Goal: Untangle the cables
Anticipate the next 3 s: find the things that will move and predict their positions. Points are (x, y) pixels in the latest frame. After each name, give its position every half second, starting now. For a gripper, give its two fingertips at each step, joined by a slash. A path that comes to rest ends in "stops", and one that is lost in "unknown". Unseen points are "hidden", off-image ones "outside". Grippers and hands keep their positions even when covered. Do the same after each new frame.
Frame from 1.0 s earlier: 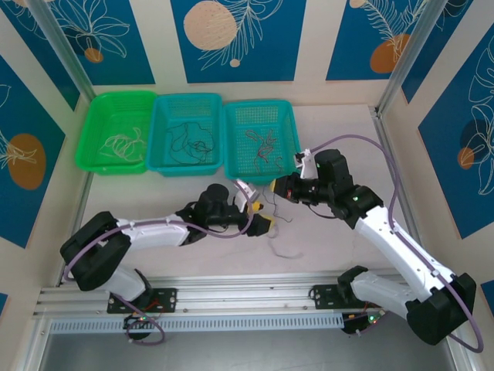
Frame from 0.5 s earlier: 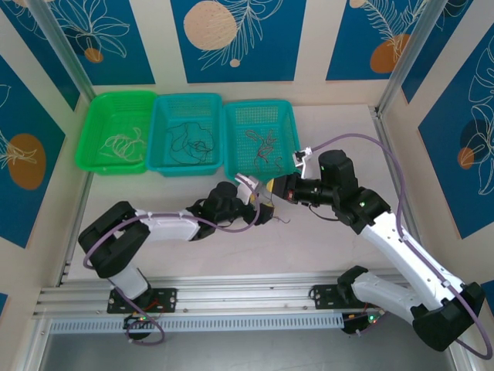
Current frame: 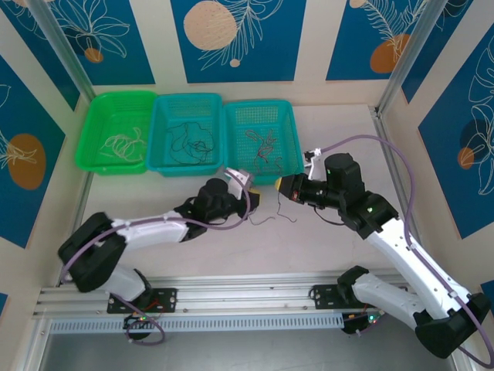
thin black cable: (272, 212) (251, 180) (197, 124) (193, 138) stops
robot's left gripper: (260, 194)/(260, 194) (233, 145)/(233, 145) (183, 94)/(183, 94) (168, 111)/(186, 109) (150, 166)/(171, 165) (135, 189)/(165, 188) (142, 184)/(169, 185)
robot's right gripper: (277, 184)/(277, 184) (280, 200)/(286, 202) (286, 200)/(297, 204) (298, 196)/(314, 204) (326, 178)/(345, 188) (324, 176)/(349, 182) (317, 171)/(342, 174)

